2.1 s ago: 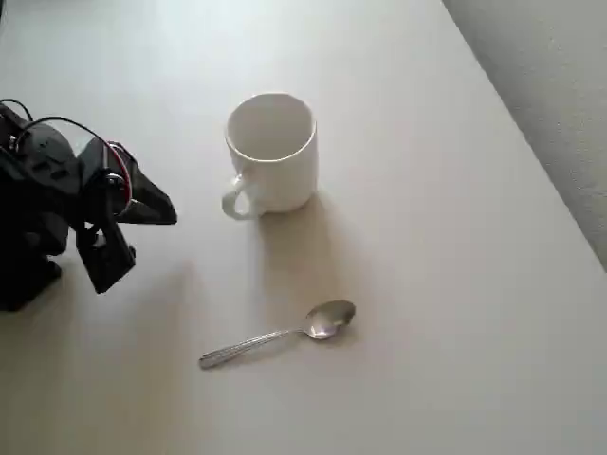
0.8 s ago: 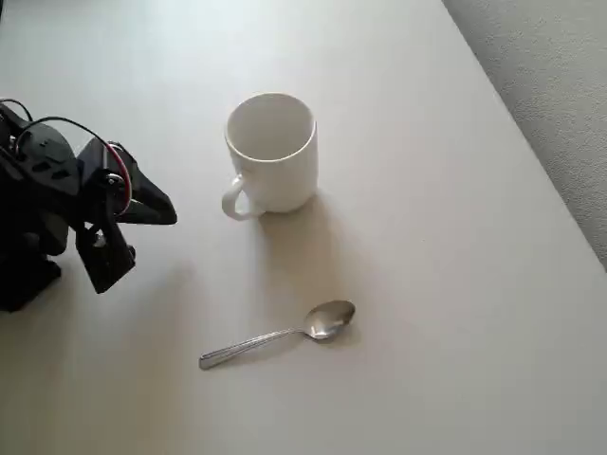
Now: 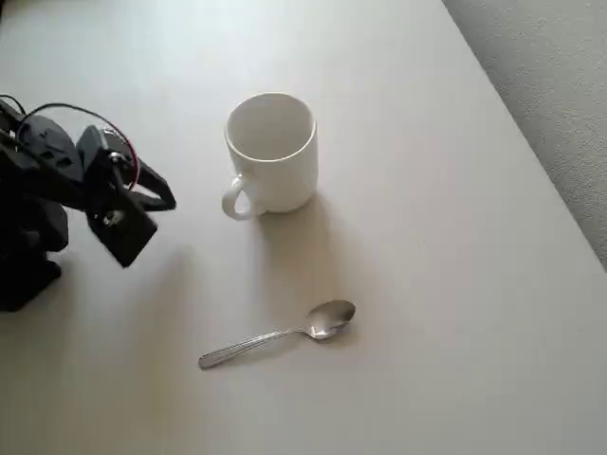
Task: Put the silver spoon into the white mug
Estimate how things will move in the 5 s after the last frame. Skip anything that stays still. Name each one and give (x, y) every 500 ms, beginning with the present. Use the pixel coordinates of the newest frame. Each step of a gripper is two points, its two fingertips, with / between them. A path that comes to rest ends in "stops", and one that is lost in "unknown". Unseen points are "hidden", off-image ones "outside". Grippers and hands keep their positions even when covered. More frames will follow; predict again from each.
silver spoon: (282, 334) (282, 334) (282, 334) (282, 334) (282, 334) (282, 334) (279, 331) (277, 322) (276, 303) (273, 248) (265, 164)
gripper: (178, 206)/(178, 206) (185, 214)/(186, 213) (200, 229)/(228, 230) (258, 298)/(298, 339) (251, 315)/(288, 358) (263, 331)/(298, 375) (268, 335)/(287, 358) (270, 331)/(273, 335) (285, 312)/(289, 316) (270, 264)/(274, 266) (273, 136)/(278, 135)

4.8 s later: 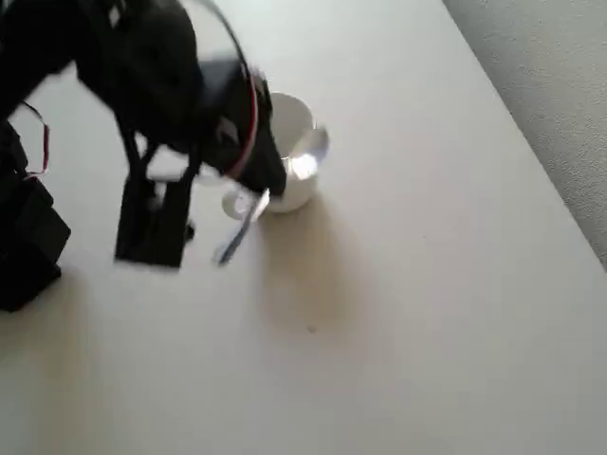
silver spoon: (273, 189) (252, 126) (267, 144) (276, 155) (281, 160) (286, 166) stops
gripper: (272, 190)/(276, 190) (251, 134)/(256, 133) (255, 165)/(259, 164) (242, 159)/(298, 147) (144, 102)/(144, 102) (182, 226)/(182, 226) stops

